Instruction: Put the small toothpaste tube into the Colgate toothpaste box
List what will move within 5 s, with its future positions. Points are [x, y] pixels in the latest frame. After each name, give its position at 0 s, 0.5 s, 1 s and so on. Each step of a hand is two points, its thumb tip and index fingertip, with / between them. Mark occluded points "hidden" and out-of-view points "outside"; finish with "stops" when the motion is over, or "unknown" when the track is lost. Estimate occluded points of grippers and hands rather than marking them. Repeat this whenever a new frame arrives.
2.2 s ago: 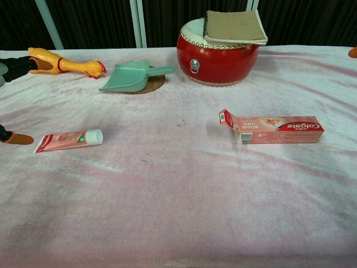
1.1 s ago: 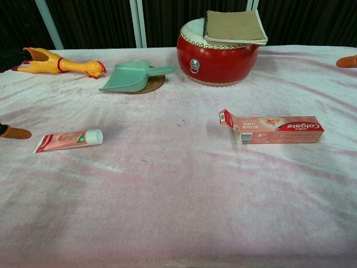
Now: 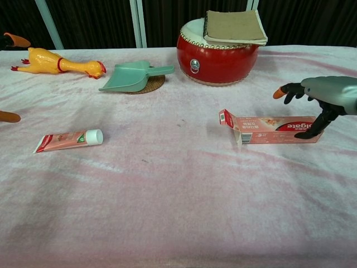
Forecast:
small pink toothpaste tube: [70, 140] [70, 140] [70, 140] [70, 140] [70, 140] [70, 140] [70, 139] [73, 134] [90, 94] [125, 53] [173, 21]
pink Colgate toothpaste box: [276, 130] [276, 129] [274, 127] [277, 120] [280, 120] [281, 119] [279, 121] [279, 121] [277, 112] [269, 94] [257, 72]
left robot hand: [20, 118]/[30, 45] [19, 120]/[29, 47] [15, 122]/[26, 53] [4, 132]/[16, 82] [37, 149]/[50, 117] [63, 151]/[72, 128] [70, 147]/[76, 128] [72, 139]/[77, 127] [86, 96]/[93, 86] [118, 53]/[129, 43] [165, 18]/[178, 9]
right robot hand: [295, 136]/[274, 97] [288, 139]/[274, 116] [285, 135]/[276, 115] [288, 129]/[279, 107] [291, 129]/[281, 107] [292, 129]/[283, 106] [290, 131]/[282, 109] [290, 131]/[282, 109] [289, 123]/[280, 99] [280, 106]/[275, 82] [267, 86]/[268, 61]

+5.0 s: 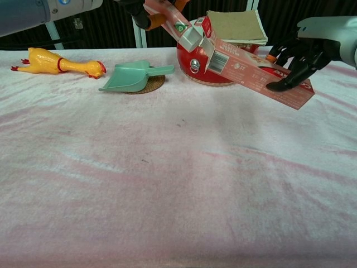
small pink toothpaste tube: [173, 21] [187, 19] [198, 9] [205, 3] [211, 1] [216, 1] [236, 0] hidden hidden hidden hidden
pink Colgate toothpaste box: [257, 72] [252, 71] [255, 68] [258, 65] [261, 64] [260, 62] [259, 56] [261, 48] [277, 54] [287, 95] [265, 130]
left robot hand: [165, 18]/[178, 9] [180, 15]/[193, 8] [194, 11]/[209, 6] [200, 5]/[214, 1] [204, 1]/[219, 0] [208, 1]/[222, 0] [221, 0]/[237, 0] outside outside [84, 11]/[98, 0] outside
right robot hand: [267, 86]/[268, 61] [261, 86]/[264, 61] [260, 83]/[263, 57] [264, 82]/[266, 55] [265, 81]/[268, 54] [263, 80]/[267, 53] [261, 74]/[267, 49] [264, 64]/[271, 41] [278, 70]/[287, 49] [288, 110]/[295, 87] [285, 136]/[288, 88]

